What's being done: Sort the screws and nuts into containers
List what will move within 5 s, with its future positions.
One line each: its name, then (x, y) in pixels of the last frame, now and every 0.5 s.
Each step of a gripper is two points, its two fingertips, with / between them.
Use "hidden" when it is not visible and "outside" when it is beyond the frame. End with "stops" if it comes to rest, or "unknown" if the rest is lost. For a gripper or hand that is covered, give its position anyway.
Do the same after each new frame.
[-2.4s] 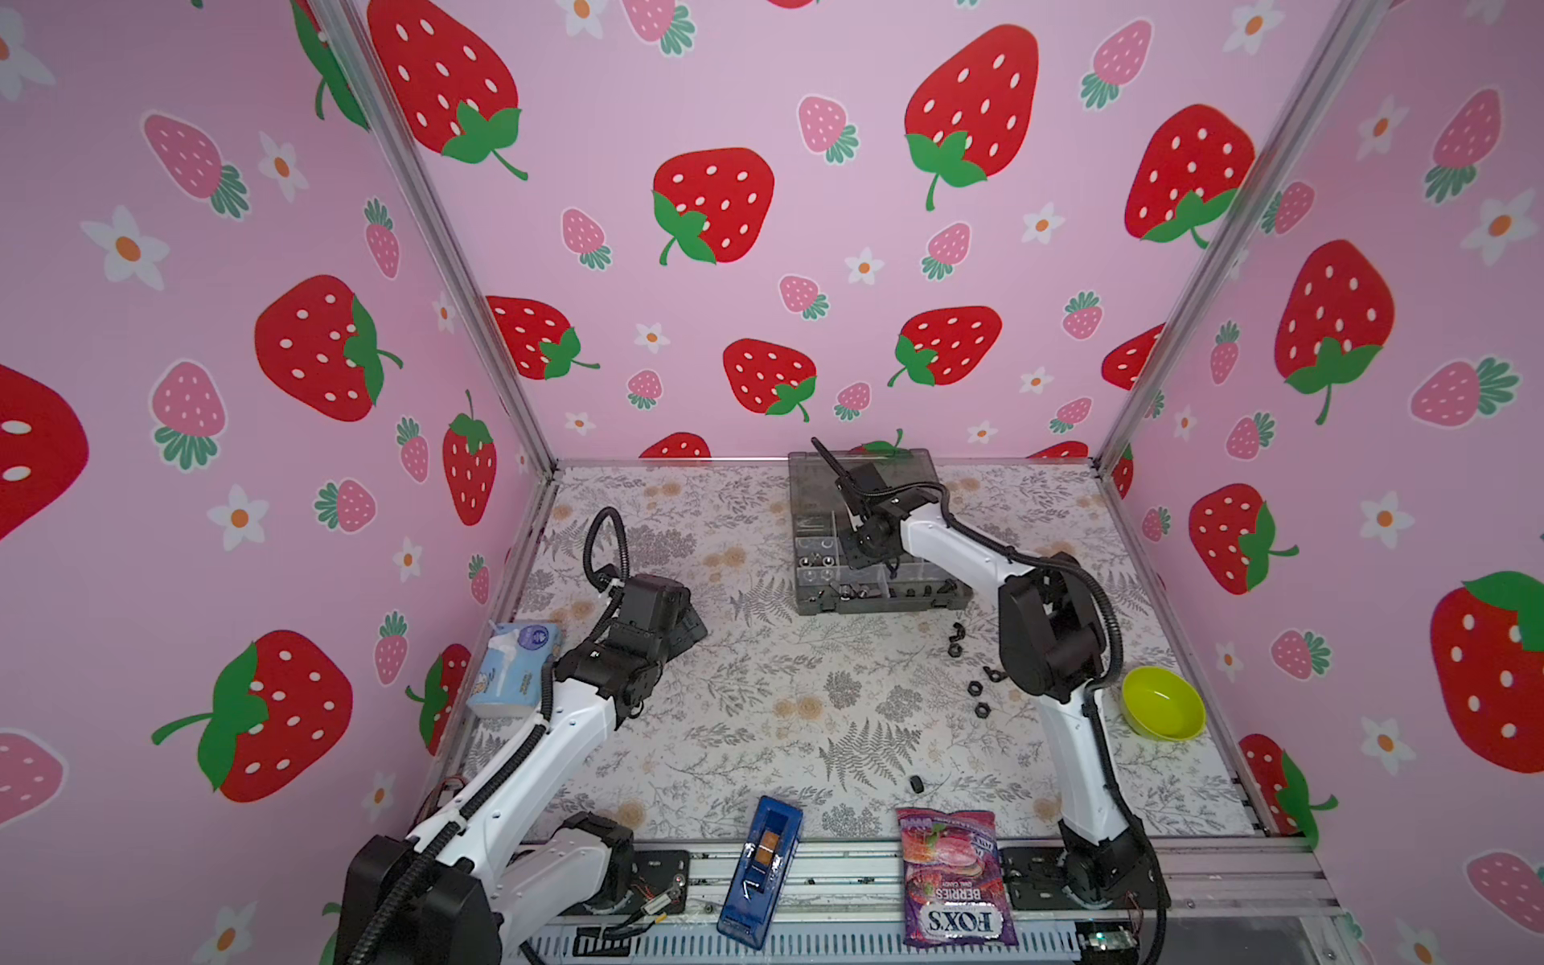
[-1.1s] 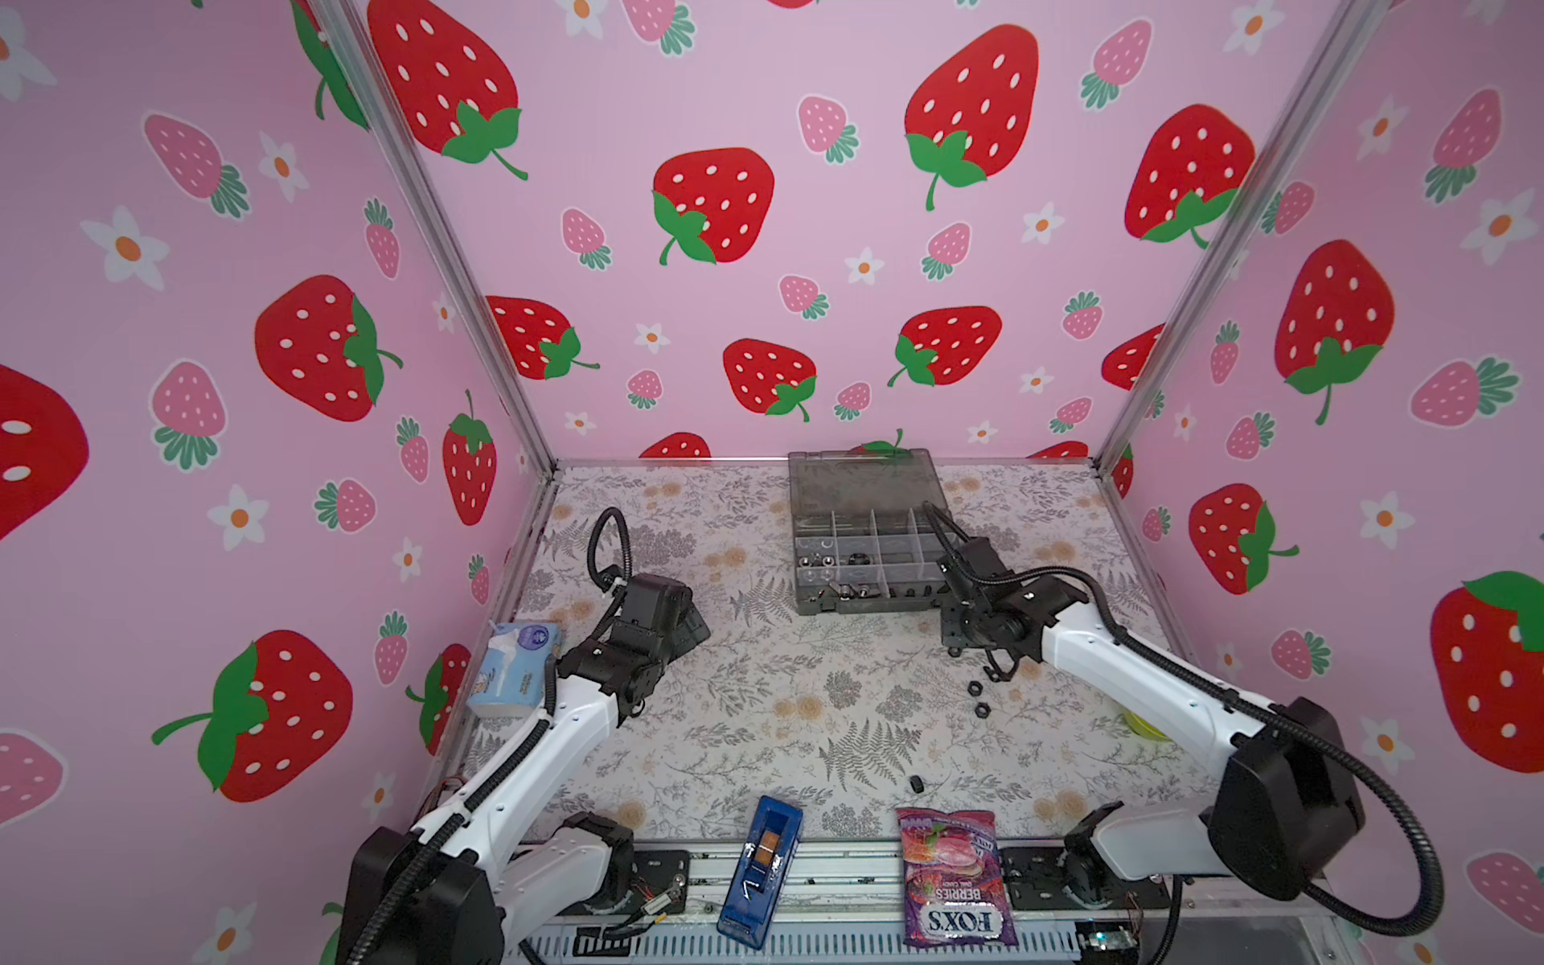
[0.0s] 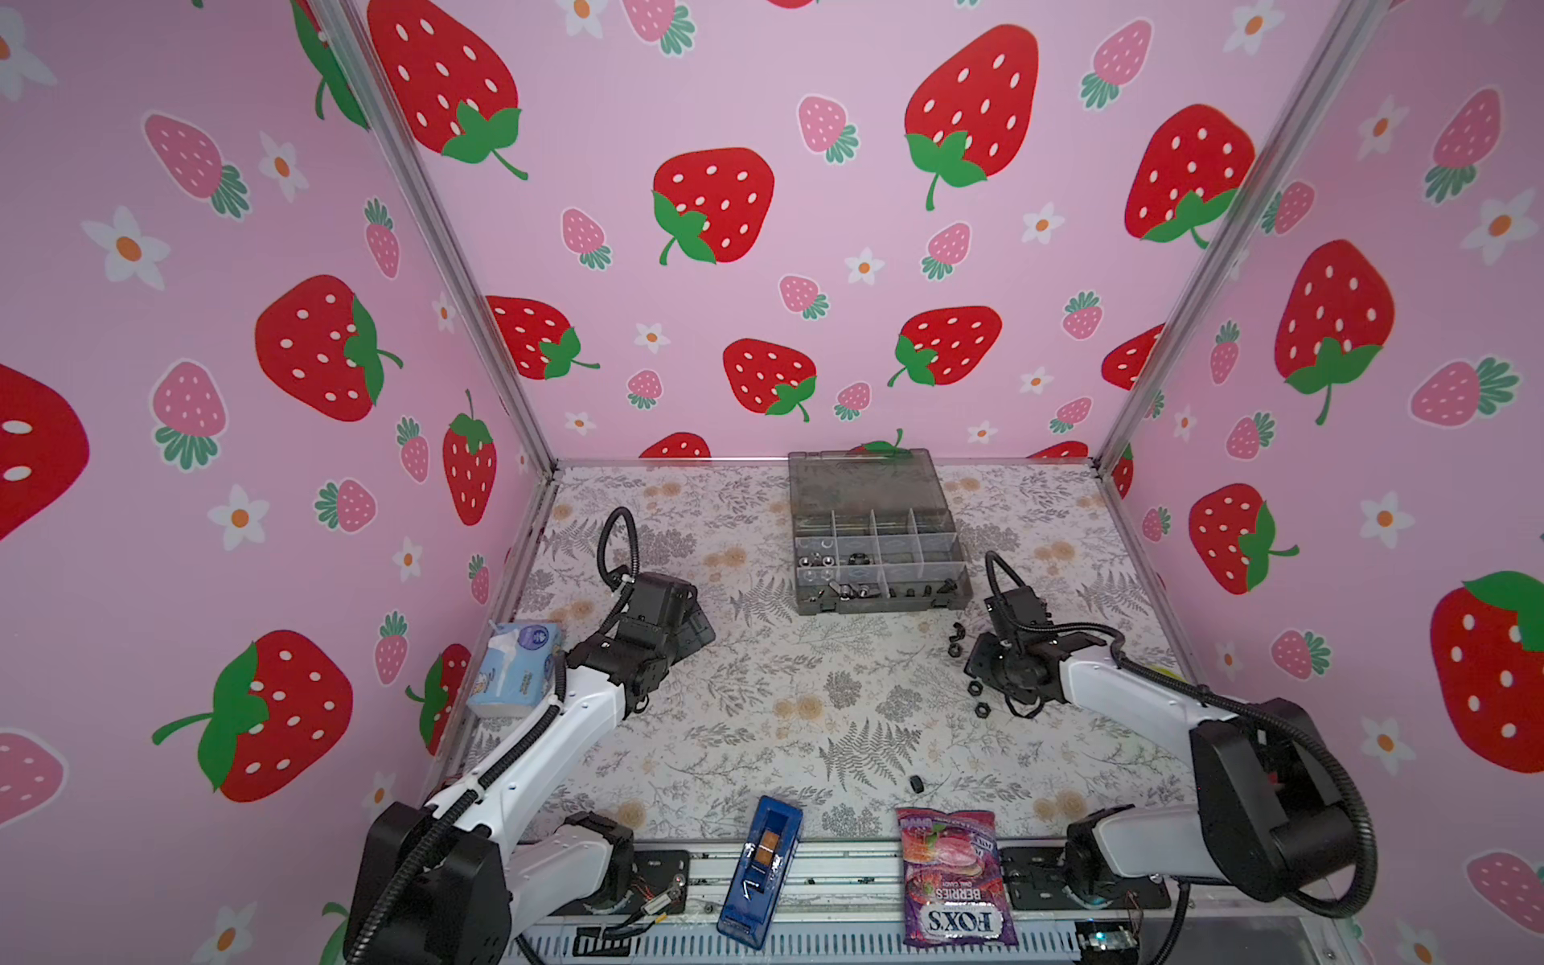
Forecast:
robot's right gripper: (972, 662)/(1002, 679) (966, 649)/(991, 660) (979, 665)/(1000, 673) (980, 667)/(989, 670) (985, 670)/(989, 672) (960, 625)/(964, 626) (878, 555)/(882, 555) (848, 540)/(852, 540) (846, 543)/(856, 542) (874, 550)/(889, 549) (947, 613)/(968, 616)

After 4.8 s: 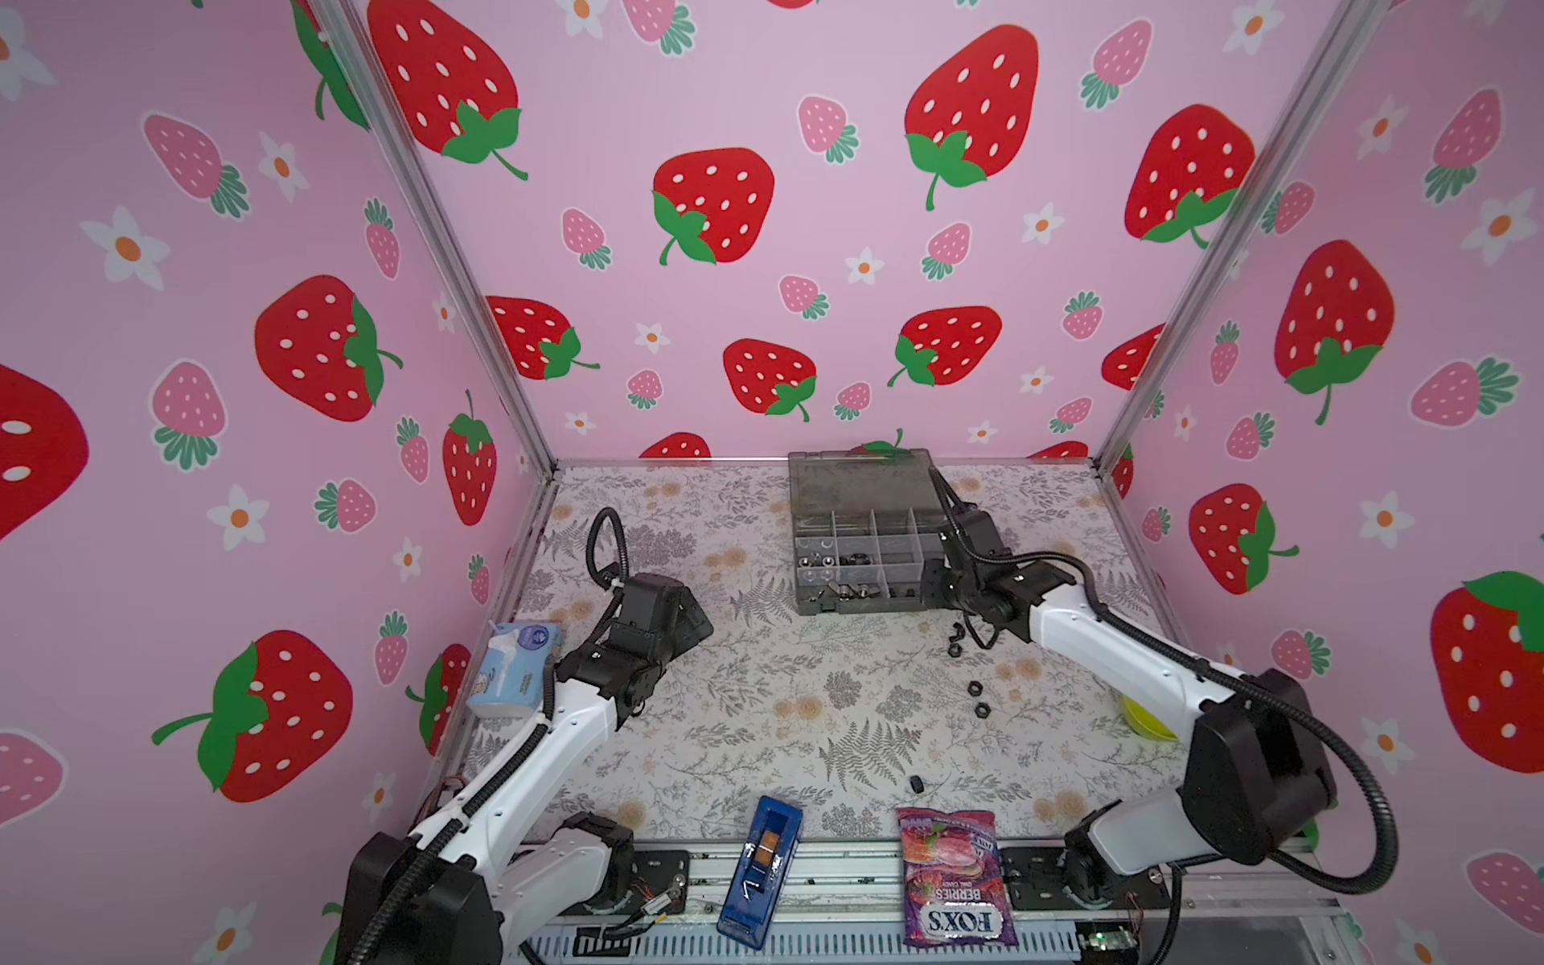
robot's right gripper: (925, 579)/(945, 581) (953, 633)/(976, 637) (954, 635)/(974, 638) (952, 626)/(968, 628) (959, 623)/(967, 624) (958, 627)/(969, 629) (960, 632)/(974, 635) (965, 642)/(980, 645) (971, 640)/(975, 641) (965, 628)/(969, 629) (897, 563)/(900, 563)

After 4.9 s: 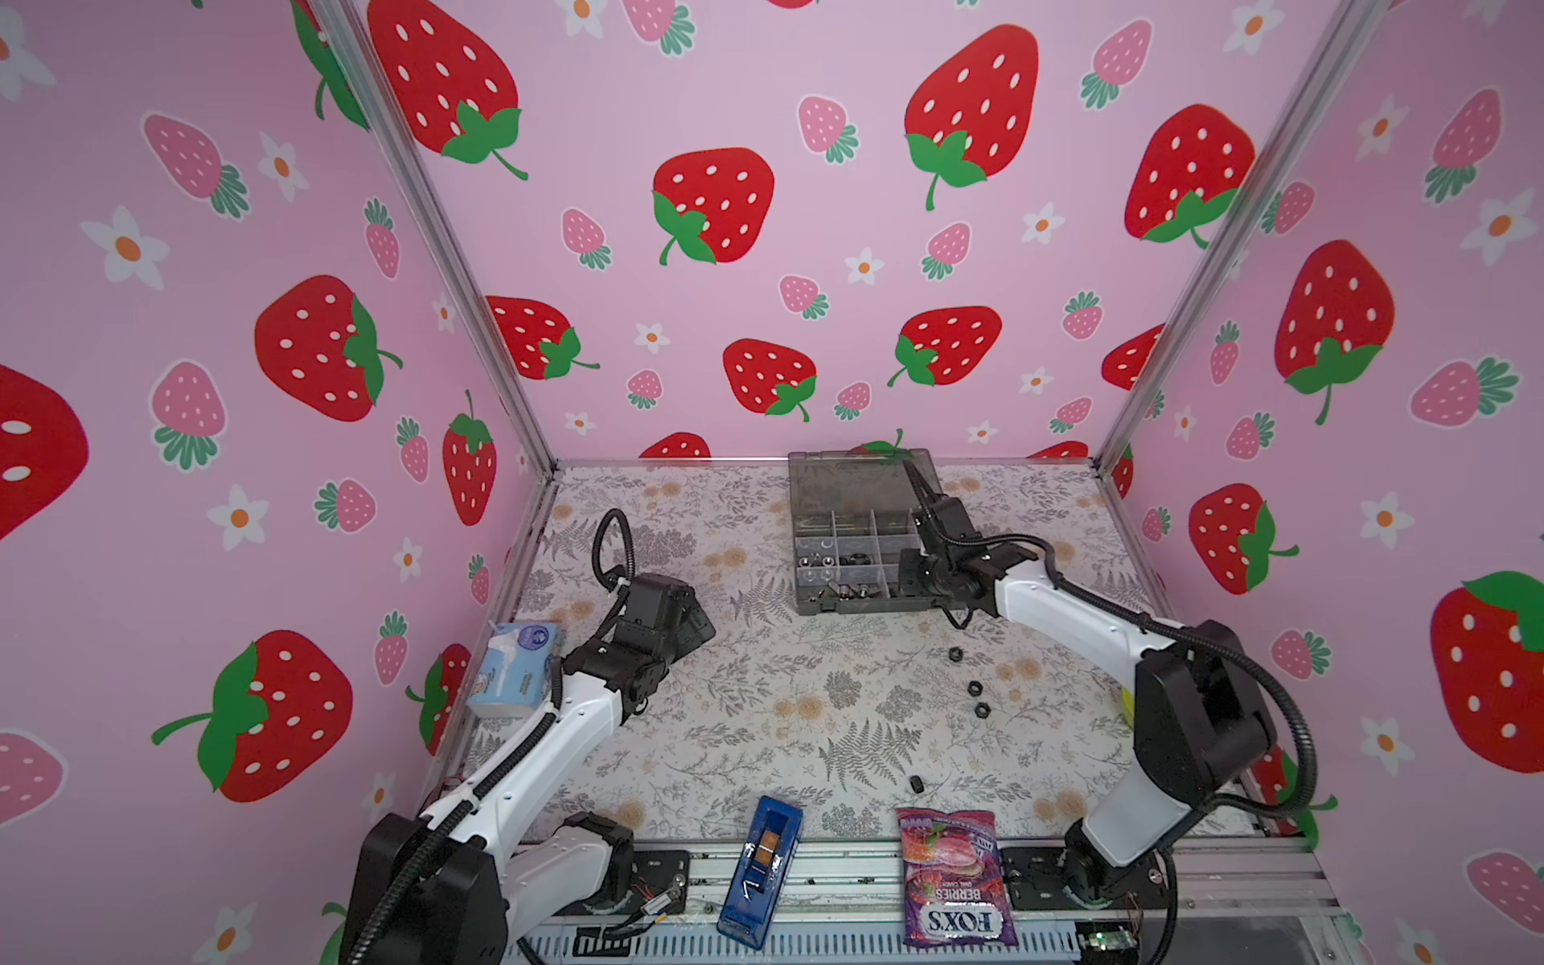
robot's right gripper: (909, 572)/(913, 572) (864, 539)/(868, 539) (857, 541)/(860, 540) (852, 543)/(863, 543) (879, 550)/(896, 549) (942, 615)/(972, 618) (945, 645)/(981, 647) (942, 651)/(970, 652) stops

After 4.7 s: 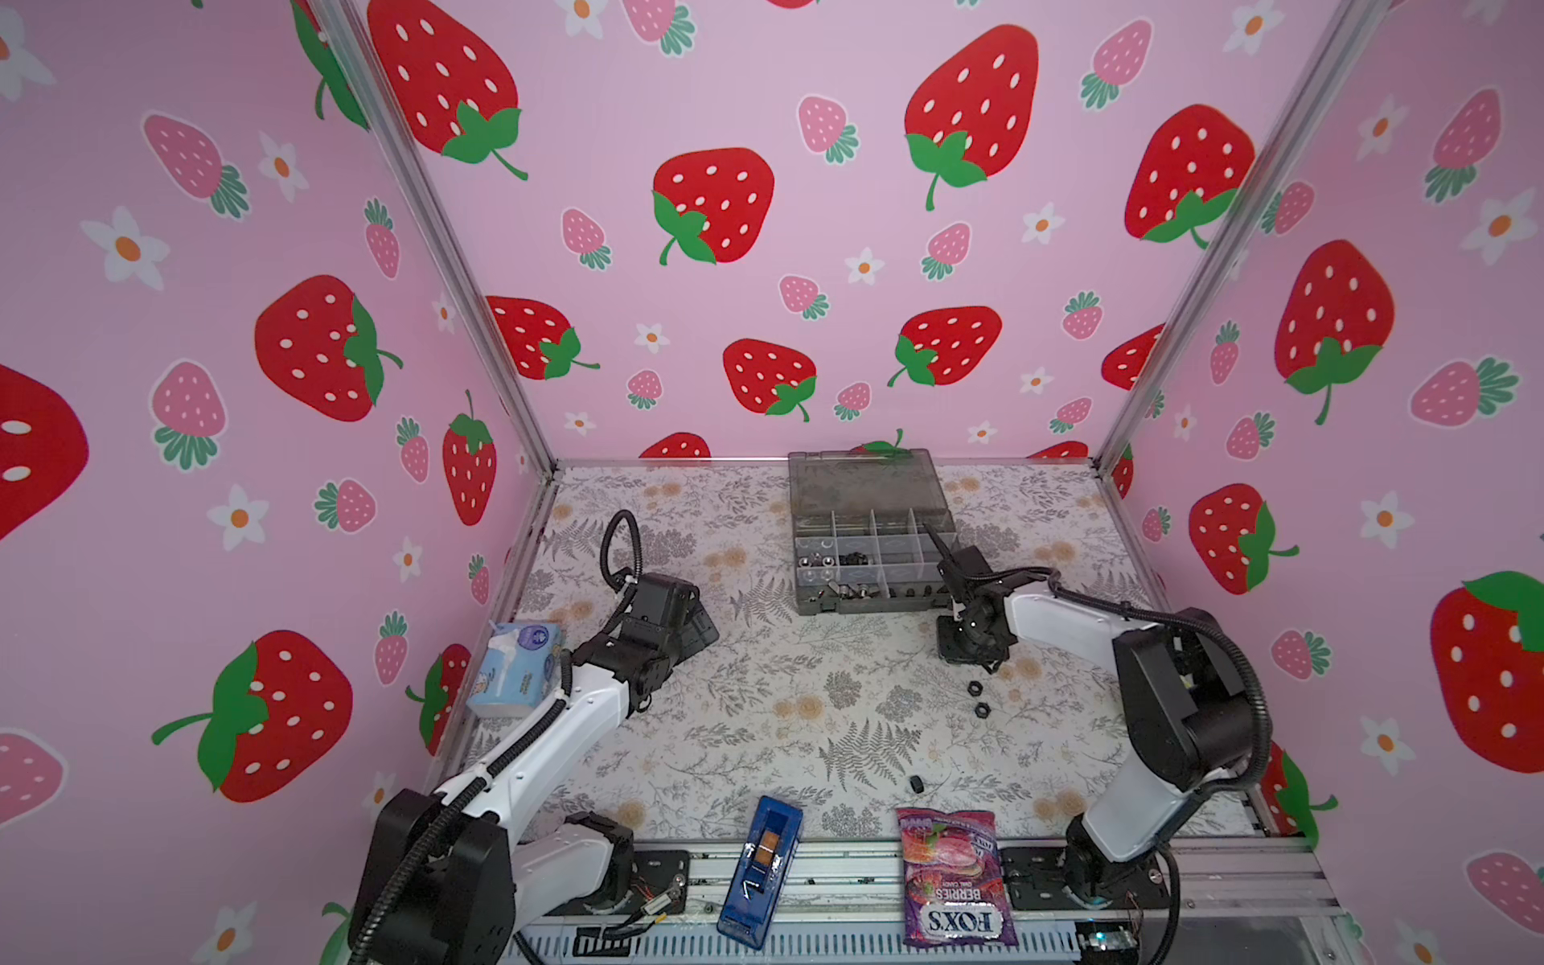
robot's right gripper: (950, 655)/(964, 656) (948, 651)/(961, 652) (919, 556)/(931, 556) (895, 544)/(906, 544) (889, 542)/(906, 541) (895, 545)/(915, 544) (945, 626)/(969, 627) (962, 677)/(991, 679) stops

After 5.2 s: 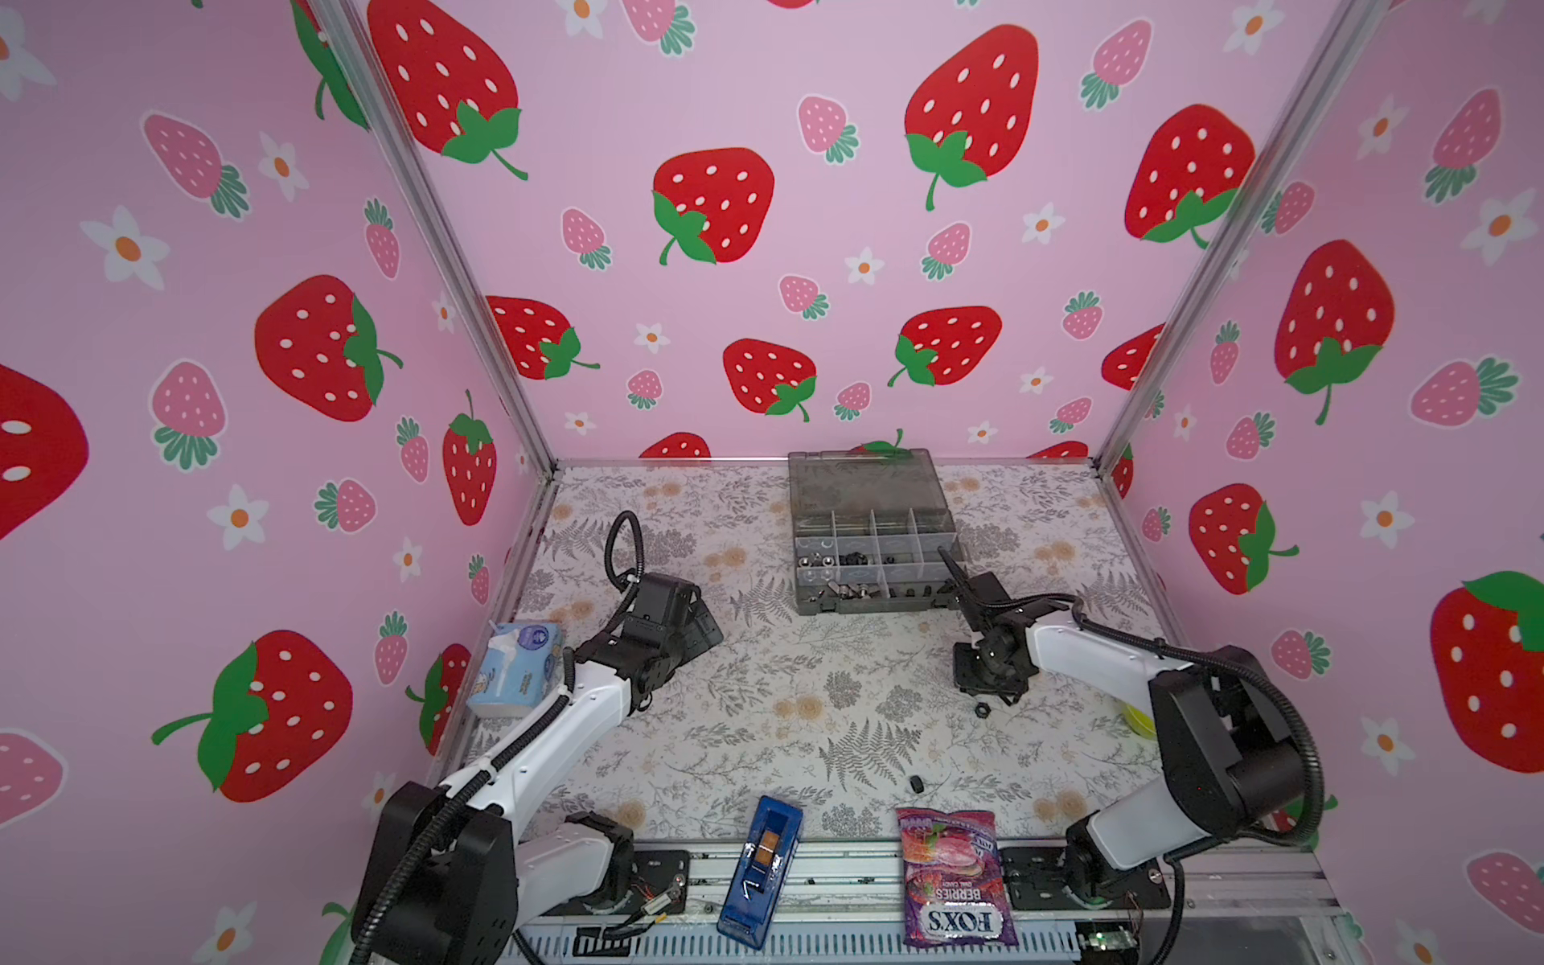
robot's right gripper: (964, 684)/(984, 686) (968, 689)/(981, 690) (956, 663)/(969, 664) (914, 555)/(925, 555) (896, 539)/(907, 539) (894, 544)/(911, 543) (903, 538)/(922, 538) (947, 596)/(977, 599) (975, 676)/(1010, 681) (967, 704)/(998, 709) (968, 707)/(990, 710)

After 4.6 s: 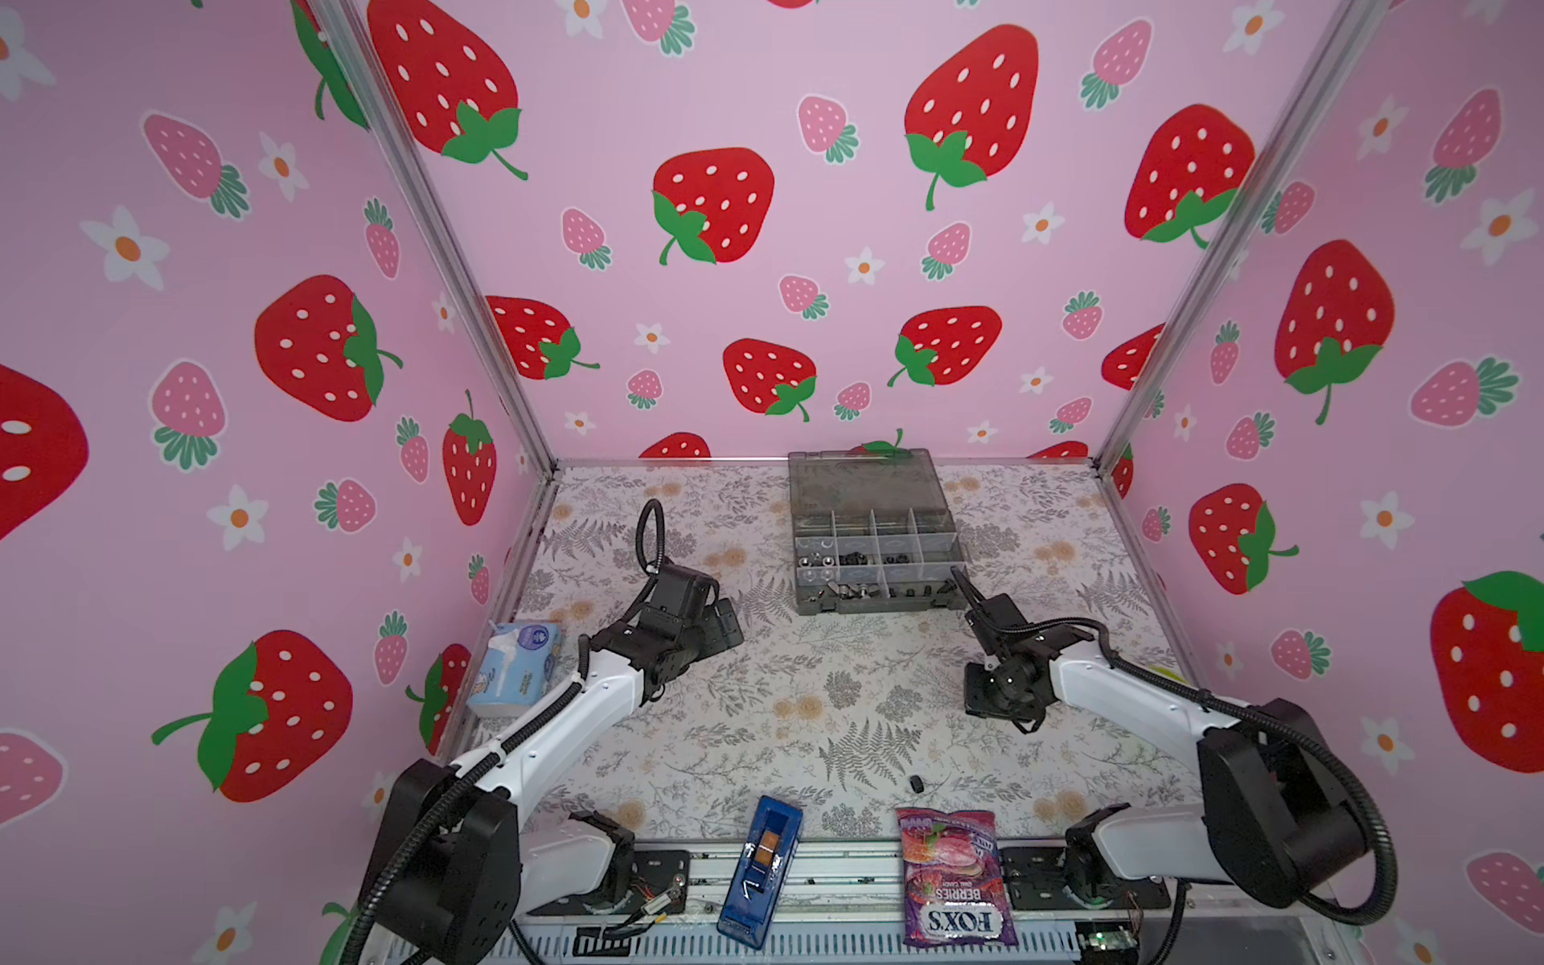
robot's right gripper: (968, 705)/(996, 709) (967, 707)/(988, 710) (959, 705)/(984, 708) (966, 710)/(990, 713) (965, 711)/(979, 712) (963, 710)/(977, 712) (950, 705)/(974, 707) (948, 708)/(966, 709) (950, 709)/(964, 709) (950, 704)/(963, 705) (914, 598)/(926, 598)

